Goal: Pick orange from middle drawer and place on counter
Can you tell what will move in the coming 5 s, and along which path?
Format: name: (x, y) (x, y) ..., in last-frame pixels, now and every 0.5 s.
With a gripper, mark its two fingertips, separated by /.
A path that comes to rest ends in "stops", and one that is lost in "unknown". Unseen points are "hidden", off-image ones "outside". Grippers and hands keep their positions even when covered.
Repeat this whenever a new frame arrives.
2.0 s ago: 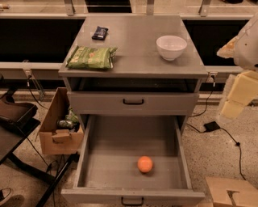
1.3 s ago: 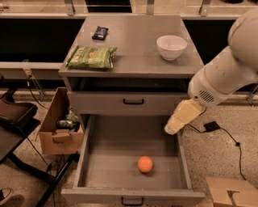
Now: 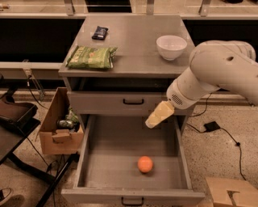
robot gripper: (149, 124)/(171, 90) (158, 141)/(179, 109) (164, 153)/(180, 122) (166, 161)/(177, 130) (163, 164)/(173, 132) (160, 169)/(166, 136) (158, 174)/(160, 140) (154, 178)/(154, 144) (148, 177)/(146, 149) (141, 175)/(140, 154) (140, 173)/(139, 156)

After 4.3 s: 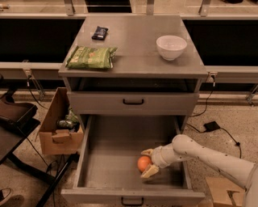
orange: (145, 164) (144, 164) (146, 157) (149, 143) (152, 116) (152, 92) (155, 77) (165, 59) (165, 51) (165, 38) (173, 16)
robot gripper: (143, 176)/(141, 153) (140, 174)/(139, 156) (141, 167)/(141, 149) (143, 153)/(144, 133) (144, 126)/(147, 106) (144, 101)/(148, 82) (145, 85)/(151, 68) (154, 65)/(161, 51) (154, 55)/(160, 43) (154, 40)/(160, 31) (161, 18)/(168, 12)

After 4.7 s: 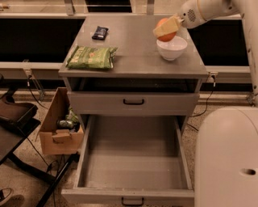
orange: (166, 30) (176, 9) (174, 1) (159, 2) (144, 8) (138, 19) (136, 30) (134, 36) (133, 37) (131, 37) (130, 37)
robot gripper: (154, 32)/(161, 24) (165, 10)/(171, 6) (162, 2)/(169, 0) (148, 2)/(156, 0) (133, 7)/(143, 3) (127, 17)/(139, 12) (127, 29)/(137, 25) (125, 35)/(135, 31) (123, 36)/(135, 30) (120, 38)/(136, 29) (118, 39)/(137, 27)

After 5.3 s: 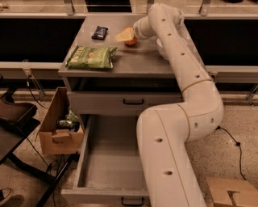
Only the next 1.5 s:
robot gripper: (116, 38)/(138, 26) (133, 29)/(157, 16) outside outside

